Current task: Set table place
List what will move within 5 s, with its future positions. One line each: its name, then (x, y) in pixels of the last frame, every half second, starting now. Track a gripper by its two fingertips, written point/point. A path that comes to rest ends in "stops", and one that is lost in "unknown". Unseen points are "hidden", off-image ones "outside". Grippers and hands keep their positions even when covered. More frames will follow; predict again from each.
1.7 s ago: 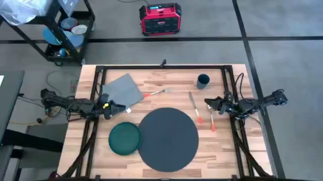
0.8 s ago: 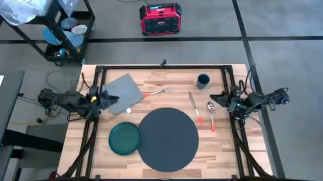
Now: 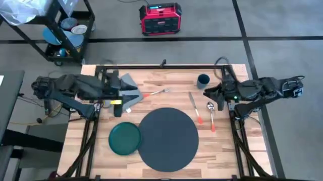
green plate: (125, 138) (125, 138) (125, 138) (125, 138) (125, 137) (125, 141) (117, 141) (112, 142) (117, 144) stops
left gripper: (139, 97)/(138, 88) (130, 113)/(130, 106) (120, 130)/(123, 125) (118, 135)/(120, 131) (116, 135)/(118, 132) (114, 137)/(116, 135) (104, 136)/(106, 135) (102, 136)/(104, 135) (103, 130)/(108, 125) (136, 115)/(139, 110) (169, 103)/(169, 99)
right gripper: (204, 90)/(203, 94) (203, 90)/(202, 94) (203, 91)/(201, 95) (202, 91)/(201, 95) (202, 91)/(201, 95) (202, 91)/(201, 95) (202, 91)/(201, 95) (202, 91)/(201, 95) (204, 92)/(202, 96) (199, 102)/(200, 107) (194, 112)/(198, 119)

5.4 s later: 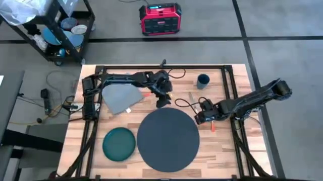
round dark placemat: (168, 139) (168, 139) (168, 139) (168, 139) (168, 139) (168, 139) (168, 139) (168, 139) (168, 140) (164, 145) (165, 145)
knife with orange handle: (195, 108) (195, 108) (195, 108) (195, 108) (194, 108) (193, 109) (192, 109) (192, 109) (190, 109) (177, 138) (177, 141)
left gripper: (167, 105)/(171, 103) (168, 100)/(171, 95) (168, 100)/(171, 95) (168, 100)/(171, 95) (168, 100)/(171, 95) (165, 102)/(168, 98) (160, 109)/(164, 107) (160, 108)/(164, 106) (158, 108)/(161, 107) (154, 102)/(157, 101) (152, 112)/(155, 112)
right gripper: (195, 117)/(199, 124) (193, 112)/(198, 119) (190, 115)/(196, 120) (189, 115)/(194, 120) (189, 115)/(193, 119) (186, 118)/(189, 123) (189, 114)/(192, 119) (187, 115)/(190, 119) (184, 115)/(187, 120) (187, 123)/(191, 128) (186, 126)/(189, 132)

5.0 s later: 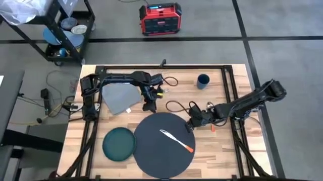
round dark placemat: (165, 145) (165, 145) (165, 145) (165, 145) (165, 145) (167, 141) (169, 136) (169, 129) (169, 127) stops
knife with orange handle: (177, 141) (177, 141) (177, 141) (177, 141) (177, 141) (179, 141) (180, 139) (181, 132) stops
left gripper: (152, 112)/(155, 112) (153, 138)/(157, 136) (153, 159)/(157, 157) (150, 160)/(155, 157) (151, 155)/(155, 153) (153, 147)/(156, 145) (154, 140)/(157, 138) (155, 134)/(158, 132) (154, 139)/(157, 137) (153, 138)/(156, 136) (151, 136)/(155, 134)
right gripper: (186, 126)/(189, 132) (189, 129)/(193, 134) (191, 131)/(197, 136) (190, 132)/(196, 137) (190, 134)/(195, 139) (192, 137)/(197, 142) (193, 138)/(198, 143) (193, 136)/(198, 142) (190, 127)/(195, 132) (191, 128)/(196, 133) (193, 130)/(198, 134)

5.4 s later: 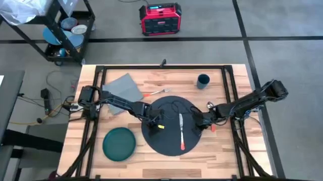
knife with orange handle: (182, 132) (182, 131) (182, 131) (182, 131) (182, 131) (182, 131) (182, 131) (183, 130) (184, 128) (185, 124) (187, 121)
left gripper: (150, 135)/(154, 133) (152, 140)/(156, 138) (152, 144)/(155, 142) (151, 146)/(155, 144) stops
right gripper: (194, 131)/(199, 135) (188, 130)/(194, 135) (185, 133)/(191, 137) (184, 133)/(191, 137) (184, 133)/(190, 137) (182, 133)/(189, 136) (182, 132)/(188, 135) (183, 131)/(189, 134) (184, 128)/(190, 131) (185, 124)/(191, 127) (187, 121)/(192, 124)

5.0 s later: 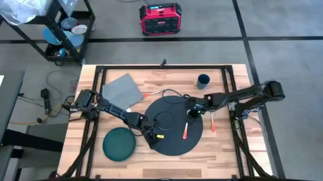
spoon with orange handle: (211, 117) (211, 117) (211, 117) (212, 117) (211, 117) (208, 118) (208, 118) (210, 118) (206, 112) (201, 115) (201, 115)
right gripper: (187, 121)/(192, 124) (199, 116)/(202, 122) (205, 112)/(208, 119) (205, 113)/(208, 119) (206, 112)/(209, 118) (207, 109)/(210, 116) (204, 115)/(207, 121) (201, 116)/(204, 122) (209, 109)/(212, 116) (208, 109)/(211, 117) (197, 111)/(200, 118)

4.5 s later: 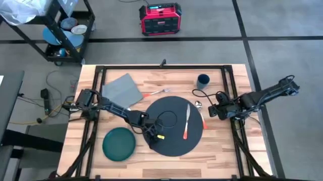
spoon with orange handle: (201, 115) (201, 115) (201, 115) (201, 115) (202, 114) (202, 114) (202, 114) (201, 114) (213, 117) stops
right gripper: (208, 109)/(211, 117) (197, 111)/(200, 118) (195, 111)/(198, 117) (195, 109)/(198, 114) (200, 105)/(202, 111) (200, 102)/(202, 109) (198, 102)/(200, 108) (198, 102)/(199, 109) (204, 107)/(207, 114) stops

